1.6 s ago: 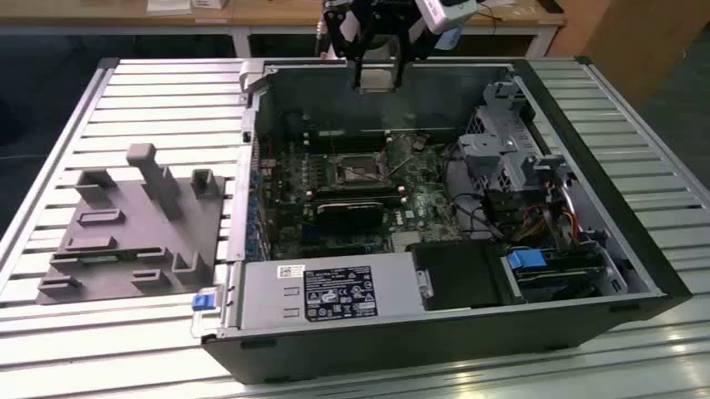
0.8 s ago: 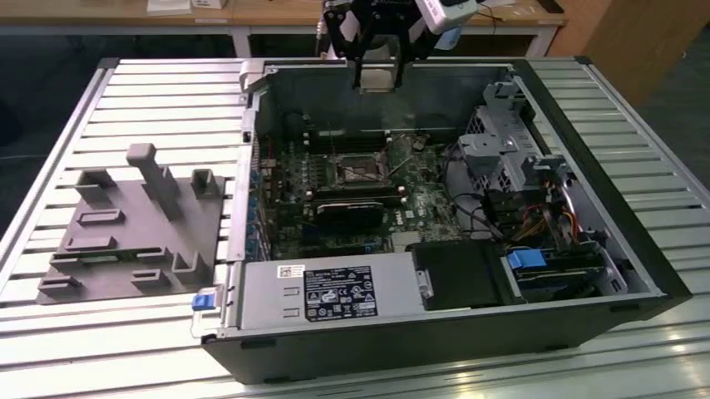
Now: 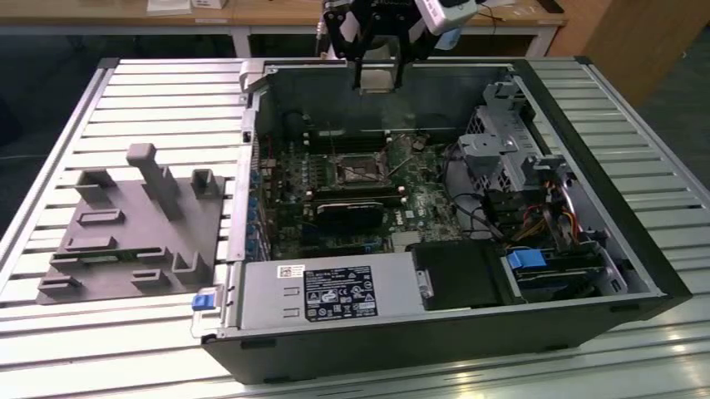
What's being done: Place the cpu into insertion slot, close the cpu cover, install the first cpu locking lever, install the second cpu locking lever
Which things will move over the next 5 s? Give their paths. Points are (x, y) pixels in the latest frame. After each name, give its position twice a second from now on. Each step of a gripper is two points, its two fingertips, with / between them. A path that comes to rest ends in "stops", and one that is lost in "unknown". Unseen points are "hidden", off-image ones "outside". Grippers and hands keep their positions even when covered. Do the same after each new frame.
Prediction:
silver CPU chip: (376, 80) (376, 85) (375, 89) (375, 94) (374, 100) (373, 105) (373, 110) (372, 115) (372, 121) (372, 126) (372, 129)
gripper: (394, 83)/(361, 83) (394, 87)/(360, 87) (393, 91)/(360, 91) (392, 97)/(360, 96) (391, 102)/(359, 102) (391, 108)/(359, 108) (390, 113)/(359, 113) (389, 118)/(358, 118) (388, 123)/(358, 123) (387, 128)/(357, 128) (388, 131)/(358, 129)

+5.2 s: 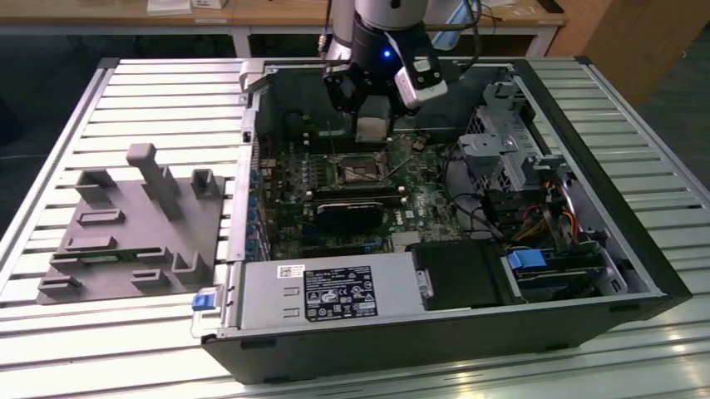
silver CPU chip: (372, 130) (372, 132) (372, 134) (372, 136) (372, 137) (372, 139) (373, 140) stops
gripper: (388, 132)/(358, 130) (389, 135)/(359, 131) (389, 138)/(360, 132) (390, 140)/(361, 133) (390, 143)/(362, 134) (390, 145)/(364, 135) (390, 148)/(365, 136) (390, 150)/(367, 136) stops

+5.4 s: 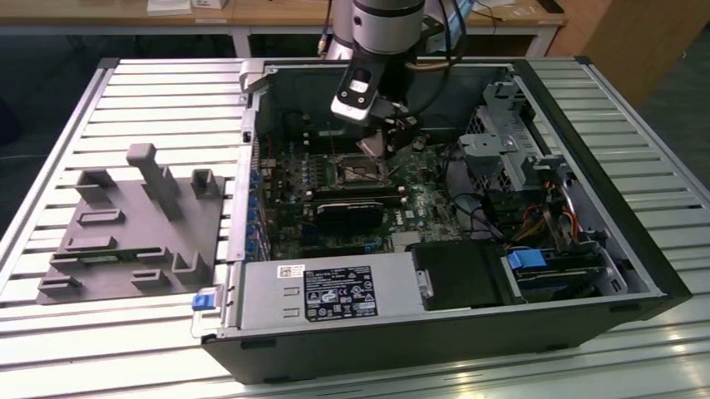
gripper: (389, 157)/(373, 139) (389, 159)/(374, 140) (388, 161)/(376, 141) (387, 163)/(377, 142) (386, 165)/(379, 144) (383, 166)/(377, 145) (380, 166)/(375, 145) (379, 167)/(375, 146) stops

